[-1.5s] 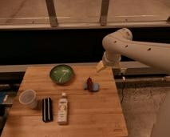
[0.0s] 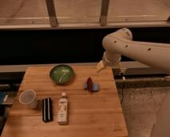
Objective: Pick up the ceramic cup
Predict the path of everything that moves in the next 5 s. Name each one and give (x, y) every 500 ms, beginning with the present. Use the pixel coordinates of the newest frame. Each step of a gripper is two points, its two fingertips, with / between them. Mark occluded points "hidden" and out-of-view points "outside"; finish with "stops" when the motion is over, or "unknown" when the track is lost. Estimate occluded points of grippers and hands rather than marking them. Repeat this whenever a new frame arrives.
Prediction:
robot's right gripper: (98, 72)/(116, 67) (98, 72)/(116, 67) (92, 72)/(110, 67) (72, 75)/(89, 68) (58, 80)/(74, 71) (58, 80)/(74, 71) (56, 82)/(71, 73) (44, 84)/(58, 74) (39, 88)/(52, 77) (30, 93)/(45, 80) (28, 95)/(42, 81)

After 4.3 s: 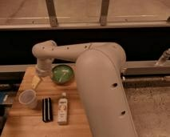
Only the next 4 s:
translucent white cup: (28, 99) (28, 99) (28, 99) (28, 99) (29, 99) (31, 99) (32, 97) (32, 91) (33, 84)
robot's right gripper: (35, 90)/(49, 79) (27, 95)/(42, 81) (28, 96)/(42, 83) (27, 97)/(41, 84) (30, 99)/(42, 87) (35, 97)/(39, 93) (37, 95)/(38, 94) (38, 88)/(38, 87) (39, 82)/(40, 81)

